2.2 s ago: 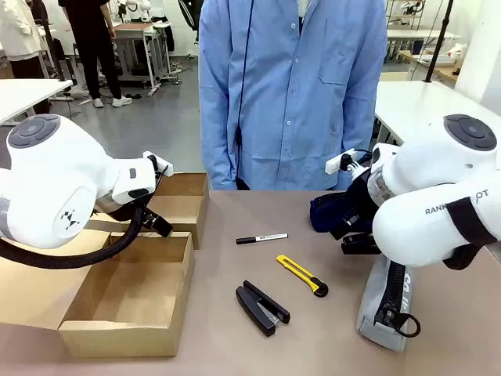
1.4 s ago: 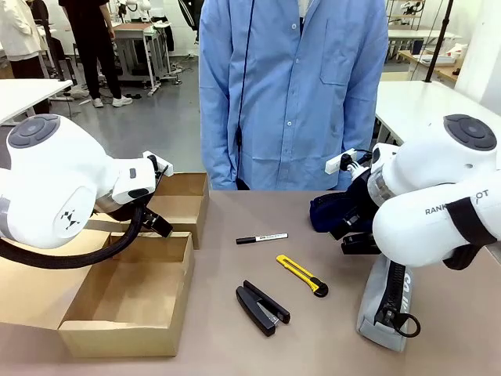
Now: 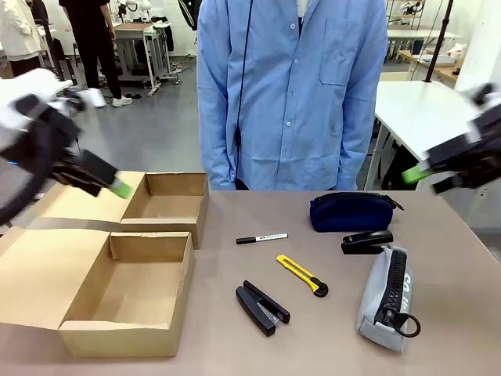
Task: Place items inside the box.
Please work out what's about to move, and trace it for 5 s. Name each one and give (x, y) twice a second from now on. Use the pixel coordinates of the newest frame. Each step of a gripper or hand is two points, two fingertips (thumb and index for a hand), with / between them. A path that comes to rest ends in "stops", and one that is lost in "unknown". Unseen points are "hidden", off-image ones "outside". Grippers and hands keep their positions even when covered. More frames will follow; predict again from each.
gray zippered pencil case: (387, 299) (387, 299) (387, 299) (387, 299) (387, 299) (387, 300) (361, 254) (279, 178) (175, 175) (163, 197) (165, 202)
hand on the left: outside outside outside outside outside outside (234, 185)/(228, 191) (240, 145)/(235, 160) (175, 154)/(159, 153) (169, 186)/(150, 184) (199, 188)/(187, 190)
hand on the right: outside outside outside outside (336, 191)/(344, 201) (367, 277)/(386, 298) (337, 241)/(346, 249) (261, 146)/(262, 159) (283, 154)/(284, 162) outside outside
robot's left gripper: (133, 193)/(106, 190) outside outside outside stops
robot's right gripper: (433, 194)/(407, 181) outside outside outside (495, 238)/outside outside outside outside outside outside (464, 236)/(489, 268)

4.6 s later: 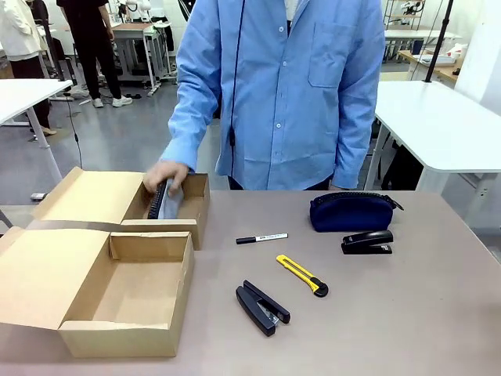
yellow utility knife: (303, 276) (303, 276) (303, 276) (303, 276) (303, 276) (300, 267) (286, 225) (272, 182) (236, 188) (194, 206) (187, 210)
hand on the left: (172, 193)/(153, 191) (206, 187)/(196, 190) (226, 184)/(222, 189) outside outside outside outside (239, 164)/(237, 171) (219, 180)/(214, 186) (194, 200)/(184, 205) outside
hand on the right: outside outside outside outside outside (297, 167)/(298, 176) (284, 168)/(283, 178) (271, 169)/(267, 181) outside outside outside
robot's right gripper: outside (449, 224)/(473, 259) (435, 204)/(457, 242) (405, 219)/(423, 253) (387, 230)/(401, 262) (381, 229)/(391, 258) (396, 221)/(405, 251) (492, 223)/outside outside outside (443, 219)/(460, 250)

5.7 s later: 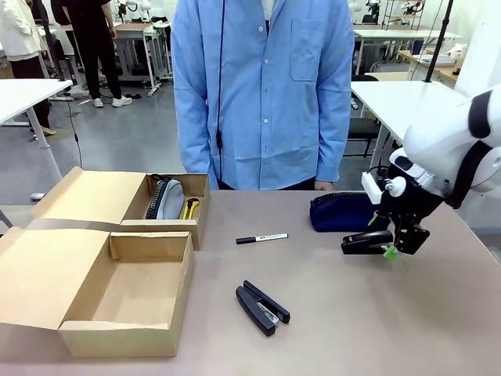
black stapler: (262, 308) (262, 308) (262, 308) (262, 308) (262, 308) (262, 308) (262, 303) (248, 256) (191, 154) (185, 193) hidden
black stapler: (367, 243) (367, 243) (367, 243) (367, 243) (367, 244) (375, 241) (408, 234) (426, 241) (390, 240) (306, 237) (151, 256)
hand on the left: outside outside outside outside outside (259, 221)/(260, 235) (280, 297)/(279, 328) (260, 249)/(256, 279) (198, 143)/(201, 170) (193, 190)/(174, 196) outside
robot's right gripper: (373, 230)/(386, 258) (375, 230)/(384, 257) (373, 234)/(381, 260) (372, 241)/(377, 258) (372, 247)/(375, 258) (373, 250)/(374, 254) (411, 252)/(411, 252) (422, 264)/(422, 264) (411, 264)/(411, 264) (306, 263)/(306, 263) (166, 284)/(166, 284)

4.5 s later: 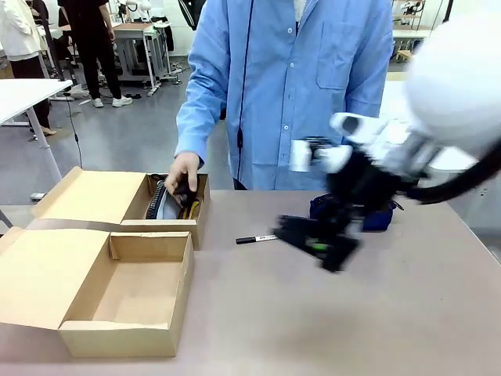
black stapler: (185, 193) hidden (192, 206) hidden hidden hidden hidden hidden hidden hidden hidden
black stapler: (306, 237) (151, 256) (171, 242) (148, 256) (124, 270) (120, 269) (117, 271) (114, 277) (145, 319) (151, 316) (151, 316)
white marker with black cap: (261, 238) (261, 238) (261, 238) (261, 238) (261, 238) (261, 238) (261, 238) (261, 238) (261, 238) (264, 228) (256, 213)
hand on the left: (193, 190)/(174, 196) outside outside outside outside outside outside outside outside (267, 216)/(266, 229) (257, 206)/(256, 217)
robot's right gripper: (306, 263)/(306, 263) (166, 284)/(166, 284) (182, 270)/(182, 270) (141, 278)/(141, 278) (113, 290)/(113, 290) (120, 279)/(120, 279) (128, 282)/(108, 280) (139, 281)/(108, 277) (159, 279)/(110, 276) (157, 276)/(106, 273) (165, 269)/(112, 258)

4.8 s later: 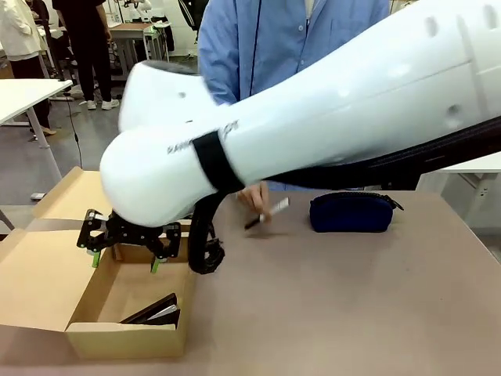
white marker with black cap: (267, 214) (238, 211) (210, 209) (182, 206) stops
cardboard box with hinged lid: (135, 206) (135, 206) (135, 206) (135, 206) (135, 206) (135, 206) (135, 206) (135, 206) (135, 206) (135, 206) (147, 205)
hand on the left: (267, 208)/(267, 219) (243, 202)/(239, 213) (219, 195)/(212, 206) (195, 188)/(184, 199) (231, 158)/(226, 166) outside outside outside outside outside outside
hand on the right: outside outside outside outside outside outside outside outside outside (242, 153)/(241, 161) (227, 170)/(223, 180)
robot's right gripper: (151, 271)/(98, 265) (212, 278)/(163, 259) (258, 297)/(217, 274) (275, 256)/(245, 221) (393, 213)/(398, 170) outside (477, 247)/(498, 207) (479, 247)/(499, 207) (467, 232)/(471, 204) (448, 179)/(427, 181) (449, 182)/(427, 186)

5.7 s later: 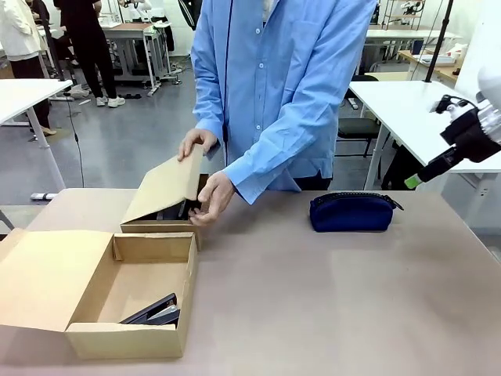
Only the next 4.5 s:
navy blue pencil case: (352, 212) (352, 212) (352, 212) (352, 212) (352, 212) (354, 212) (364, 210) (386, 204) (432, 216) (454, 230)
hand on the left: (204, 153)/(186, 155) (206, 164)/(191, 166) (207, 173)/(194, 175) (207, 174)/(194, 175) (211, 173)/(200, 179) (221, 183)/(213, 187) (227, 189)/(220, 191) outside outside outside
hand on the right: (200, 199)/(192, 215) (195, 200)/(194, 214) (192, 201)/(194, 213) (192, 201)/(194, 211) (199, 203)/(196, 209) (247, 180)/(246, 190) (286, 171)/(286, 181) (310, 182)/(313, 191) outside outside
robot's right gripper: (425, 177)/(408, 186) (415, 179)/(406, 194) (389, 186)/(385, 202) (390, 184)/(389, 202) (361, 195)/(363, 212) (358, 210)/(360, 219) (362, 214)/(363, 216) (382, 212)/(383, 213) (438, 212)/(437, 213) (467, 233)/(464, 233)

